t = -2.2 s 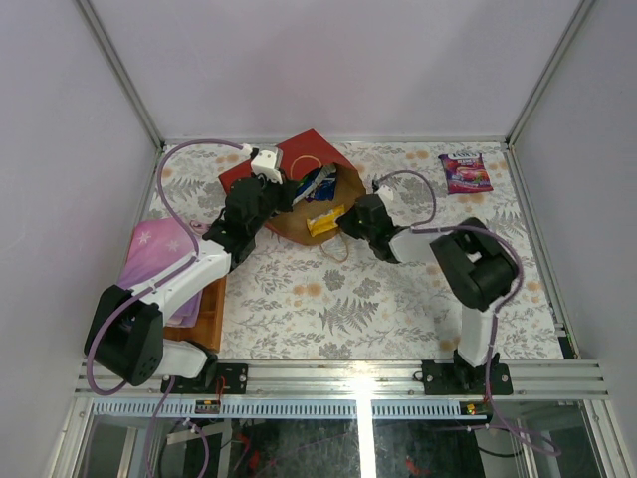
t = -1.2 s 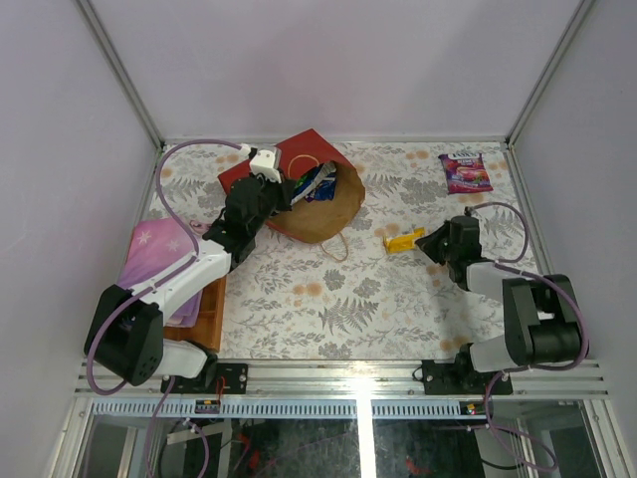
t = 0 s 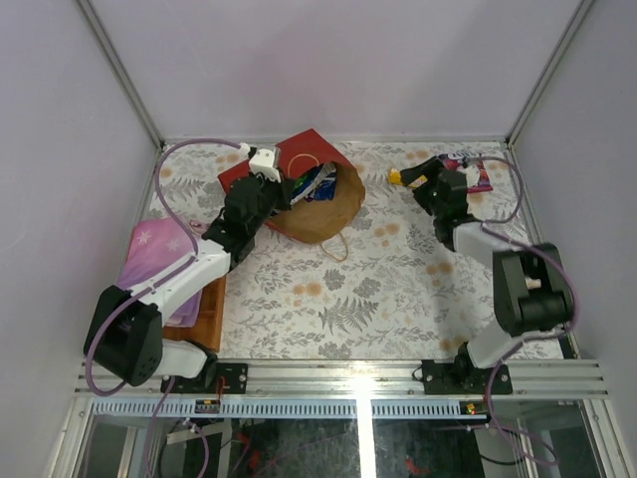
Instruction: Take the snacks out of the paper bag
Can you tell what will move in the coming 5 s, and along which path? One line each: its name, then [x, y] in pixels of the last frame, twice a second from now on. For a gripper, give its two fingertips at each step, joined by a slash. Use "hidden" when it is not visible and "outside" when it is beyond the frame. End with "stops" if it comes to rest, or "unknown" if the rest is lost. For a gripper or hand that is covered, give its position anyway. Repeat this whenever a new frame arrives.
blue Doritos bag: [316, 184] [316, 184] [316, 184] [311, 186] [310, 202] [334, 210] [367, 217] [367, 231] [395, 259] stops
robot's right gripper: [402, 171]/[419, 191] [317, 208]/[340, 215] [303, 192]/[320, 199] [305, 194]/[305, 194] [308, 185]/[308, 185] [335, 185]/[335, 185] [406, 203]/[406, 203] [389, 222]/[390, 223] [420, 229]/[445, 246] [406, 196]/[433, 207] [384, 202]/[411, 206]

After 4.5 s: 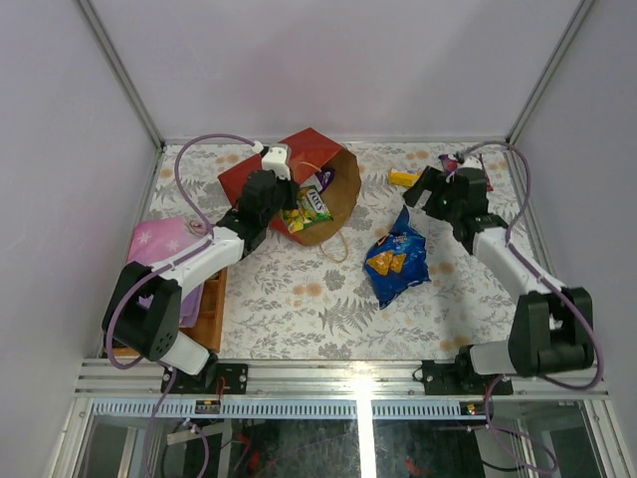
blue Doritos bag: [396, 261] [396, 261] [394, 263] [390, 255] [392, 254] [392, 254] [386, 256] [402, 243] [405, 243] stops
robot's right gripper: [404, 193]/[431, 204] [384, 204]/[410, 208] [395, 226]/[395, 226] [377, 211]/[378, 211] [394, 209]/[421, 216] [402, 243]/[427, 251] [398, 279]/[398, 279] [411, 255]/[432, 266] [400, 222]/[434, 229] [369, 254]/[385, 247] [383, 258]/[386, 256]

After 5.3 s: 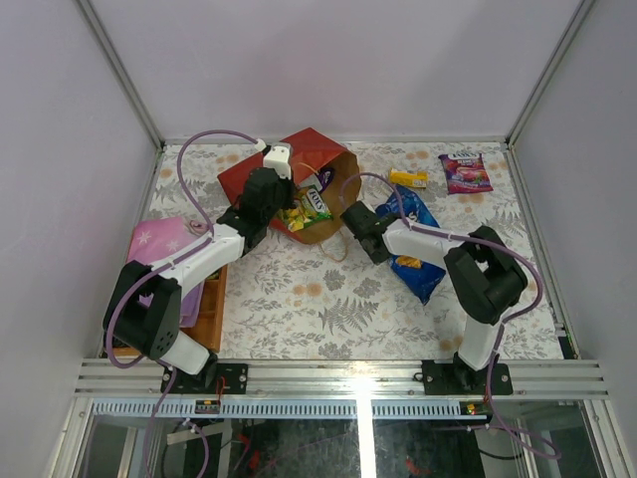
blue Doritos bag: [411, 244] [412, 244] [410, 244] [400, 250] [398, 251] [399, 252] [411, 274] [418, 284] stops
robot's right gripper: [388, 254]/[388, 254] [377, 249]/[399, 237] [384, 263]/[401, 252] [393, 257]/[394, 256] [388, 233]/[415, 233] [374, 256]/[405, 253] [384, 289]/[417, 286] [396, 277]/[432, 279] [367, 262]/[395, 245] [369, 289]/[380, 262] [374, 284]/[377, 254]

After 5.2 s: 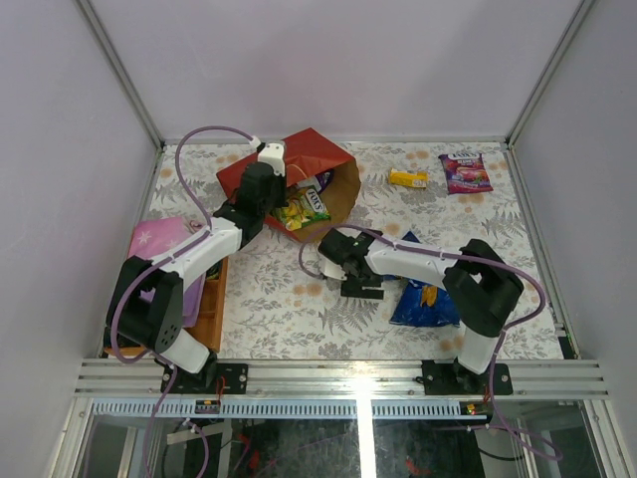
blue Doritos bag: [420, 284] [421, 283] [424, 278] [404, 244] [403, 240] [410, 241] [437, 253] [437, 256] [440, 272] [447, 271] [454, 263]
robot's right gripper: [382, 290]/[383, 262] [384, 274]/[387, 261] [392, 238]/[392, 238] [392, 193]/[423, 181] [373, 192]/[396, 190] [394, 231]/[407, 243] [434, 232]/[454, 251] [414, 201]/[428, 205] [407, 247]/[418, 252] [428, 237]/[443, 250] [436, 214]/[451, 222]

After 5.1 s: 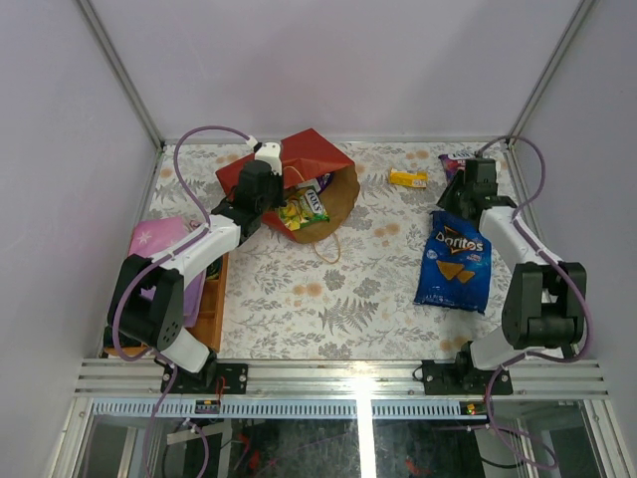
blue Doritos bag: [455, 262] [455, 264] [454, 263] [451, 253] [450, 251] [454, 251] [459, 252] stops
robot's right gripper: [441, 202]/[450, 206] [436, 219]/[436, 219] [437, 227]/[437, 227] [419, 204]/[425, 206] [401, 214]/[429, 222] [413, 266]/[438, 278] [426, 251]/[451, 265] [348, 188]/[371, 203] [337, 170]/[357, 191] [324, 172]/[345, 194] [318, 167]/[338, 188]

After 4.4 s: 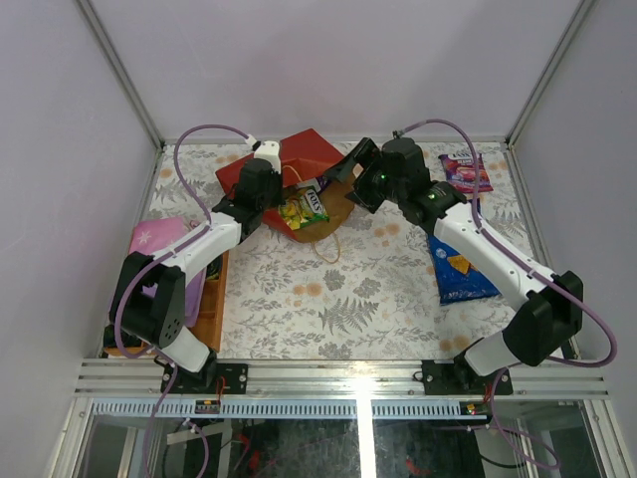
green and yellow candy bag: [301, 209] [301, 209] [300, 209] [298, 209] [301, 209] [302, 207] [335, 226] [386, 234] [395, 223] [399, 210] [402, 198]
robot's right gripper: [324, 173]/[345, 194] [319, 168]/[339, 190] [321, 201]/[336, 217] [308, 195]/[318, 213] [305, 209]/[315, 229] [305, 217]/[305, 217] [349, 228]/[349, 228] [387, 221]/[417, 230] [379, 238]/[408, 241] [374, 223]/[404, 227] [397, 195]/[425, 205]

